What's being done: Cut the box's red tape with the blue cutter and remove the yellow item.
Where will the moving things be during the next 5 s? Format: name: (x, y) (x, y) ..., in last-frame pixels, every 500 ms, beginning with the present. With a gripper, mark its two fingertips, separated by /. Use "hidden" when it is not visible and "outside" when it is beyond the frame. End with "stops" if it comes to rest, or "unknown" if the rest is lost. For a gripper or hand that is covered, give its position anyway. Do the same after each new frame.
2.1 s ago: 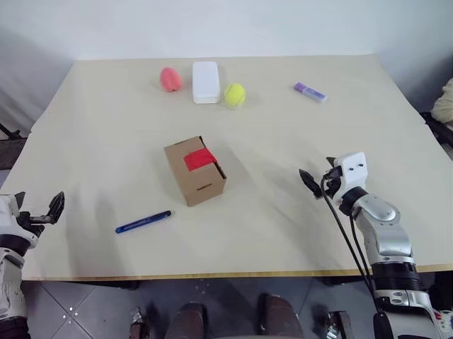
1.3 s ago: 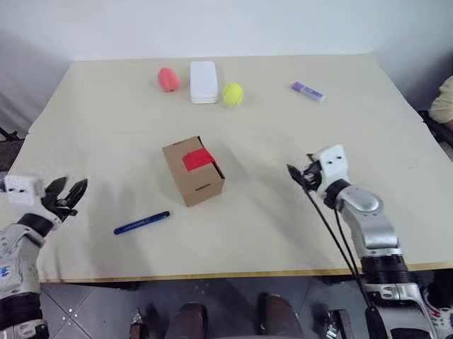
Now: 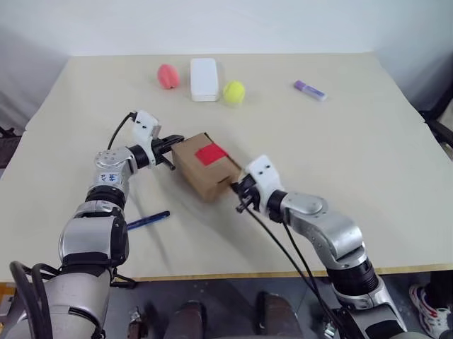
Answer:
cardboard box with red tape: (207, 167) (239, 178) (256, 185) (268, 189) stops
left gripper: (182, 136)/(184, 138) (215, 149)/(217, 151) (233, 153)/(235, 156) (244, 152)/(247, 156) (220, 137)/(227, 147) (144, 146)/(162, 165) (78, 200)/(99, 217) (108, 210)/(120, 236) (133, 209)/(137, 229) (139, 224)/(139, 233) (140, 227)/(141, 234)
right gripper: (231, 186)/(234, 184) (268, 194)/(270, 193) (282, 205)/(284, 203) (301, 214)/(305, 211) (329, 216)/(341, 209) (319, 172)/(347, 160) (318, 160)/(345, 149) (317, 159)/(345, 146) (312, 162)/(340, 146) (312, 159)/(340, 142) (295, 149)/(322, 125)

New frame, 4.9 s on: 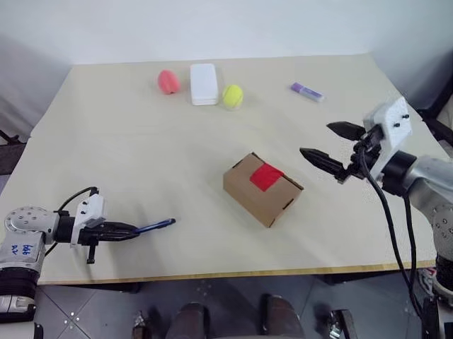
blue cutter: (148, 227) (153, 230) (154, 226) (147, 232) (156, 219) (167, 211) (166, 215) (168, 222) (168, 222) (168, 222) (173, 224)
left gripper: (139, 229)/(139, 234) (146, 218)/(147, 237) (143, 206)/(148, 230) (143, 231)/(144, 237) (153, 218)/(153, 223) (166, 210)/(166, 214) (166, 213)/(172, 242) (159, 209)/(170, 236) (155, 217)/(161, 237) (153, 224)/(156, 239) (158, 226)/(159, 236)
right gripper: (299, 148)/(326, 125) (280, 150)/(304, 126) (273, 155)/(296, 131) (273, 154)/(297, 129) (273, 155)/(297, 130) (273, 156)/(297, 131) (272, 157)/(294, 133) (271, 157)/(294, 132) (268, 158)/(290, 133) (266, 160)/(287, 134) (263, 161)/(284, 134)

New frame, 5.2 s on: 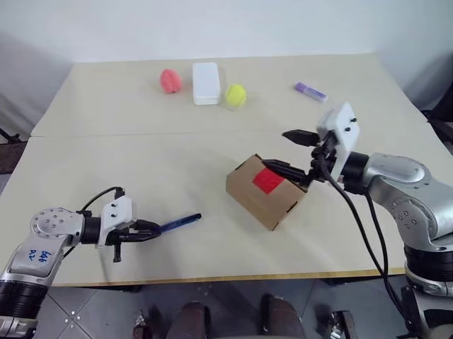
cardboard box with red tape: (265, 189) (261, 190) (259, 191) stops
blue cutter: (175, 225) (175, 238) (178, 241) (182, 240) (185, 235) (202, 188) (214, 159) (217, 152) (217, 154) (223, 139) (256, 123)
left gripper: (161, 227)/(161, 234) (158, 239)/(157, 246) (160, 243)/(159, 250) (166, 241)/(165, 248) (172, 236)/(171, 243) (190, 191)/(191, 198) (202, 164)/(204, 171) (205, 158)/(207, 166) (206, 159)/(208, 167) (172, 143)/(190, 169) (210, 153)/(221, 173)
right gripper: (261, 161)/(282, 134) (213, 212)/(221, 197) (190, 236)/(191, 231) (184, 231)/(184, 224) (180, 221)/(180, 208) (199, 177)/(207, 161) (207, 159)/(219, 145) (208, 159)/(217, 150) (213, 157)/(215, 153) (223, 141)/(224, 137) (256, 126)/(257, 122)

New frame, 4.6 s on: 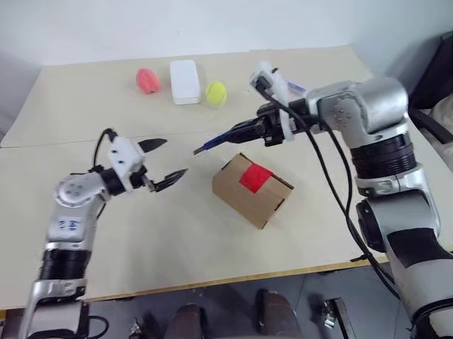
cardboard box with red tape: (254, 191) (257, 191) (258, 191) (258, 191) (261, 191) (267, 190) stops
blue cutter: (224, 137) (261, 121) (286, 136) (289, 153) (291, 157) (301, 162) (303, 164) stops
left gripper: (167, 141)/(188, 169) (217, 155)/(227, 173) (243, 172)/(246, 180) (249, 180)/(250, 184) (252, 180)/(253, 184) (257, 180)/(258, 184) (258, 180)/(260, 184) (259, 180)/(261, 184) stops
right gripper: (224, 139)/(226, 135) (261, 125)/(262, 120) (283, 141)/(284, 137) (285, 157)/(286, 154) (286, 162)/(288, 159) (296, 167)/(297, 164) (297, 170)/(299, 167) (302, 169)/(303, 166) (300, 171)/(302, 167) stops

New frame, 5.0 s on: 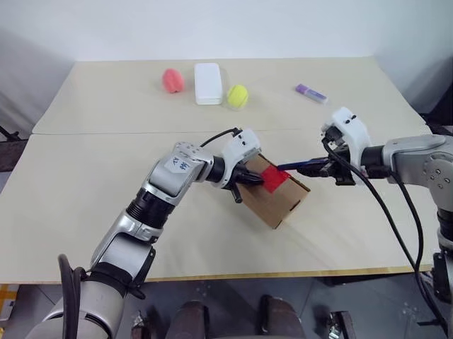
cardboard box with red tape: (268, 190) (268, 190) (268, 190) (268, 190) (268, 190) (260, 190) (248, 190) (237, 204) (244, 206) stops
blue cutter: (304, 165) (334, 158) (355, 168) (363, 187) (358, 198) (353, 201) (353, 201) hidden hidden (355, 201) (355, 201)
left gripper: (263, 179)/(264, 183) (261, 179)/(262, 183) (245, 181)/(246, 185) (229, 193)/(230, 197) (229, 204)/(230, 207) (228, 201)/(229, 204) (221, 190)/(222, 193) (214, 198)/(214, 201) (219, 200)/(219, 203) (217, 186)/(217, 189) (232, 189)/(233, 192)
right gripper: (297, 170)/(298, 167) (332, 165)/(333, 161) (354, 173)/(356, 169) (362, 181)/(366, 179) (346, 169)/(362, 161) (313, 169)/(330, 159) (280, 183)/(285, 178) (261, 203)/(262, 200) (268, 193)/(270, 190) (277, 180)/(294, 156) (265, 183)/(282, 162)

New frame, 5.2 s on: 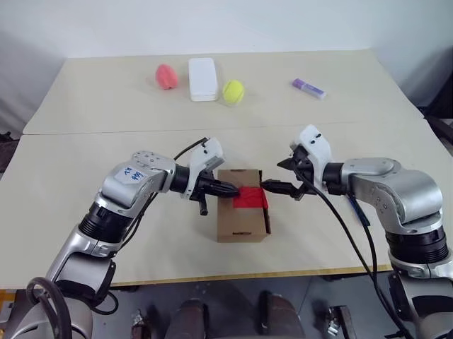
cardboard box with red tape: (244, 206) (244, 206) (250, 207) (248, 207) (239, 204) (241, 205) (251, 196) (255, 190) (251, 181) (254, 181) (255, 182)
blue cutter: (355, 201) (355, 201) (355, 201) (351, 201) (337, 198) (342, 197) (346, 198) (348, 200) (348, 200) (345, 199) (345, 199)
left gripper: (239, 190)/(239, 194) (241, 191)/(242, 194) (241, 191)/(242, 194) (238, 191)/(239, 194) (231, 189)/(231, 193) (234, 190)/(235, 194) (235, 186)/(235, 189) (235, 184)/(235, 187) (222, 190)/(222, 194) (232, 165)/(232, 167) (246, 178)/(246, 182)
right gripper: (260, 184)/(277, 165) (265, 194)/(280, 171) (285, 213)/(297, 189) (269, 208)/(272, 205) (249, 200)/(252, 198) (256, 198)/(258, 196) (261, 182)/(263, 179) (264, 172)/(266, 170) (253, 157)/(254, 155) (261, 161)/(263, 159) (260, 161)/(262, 159)

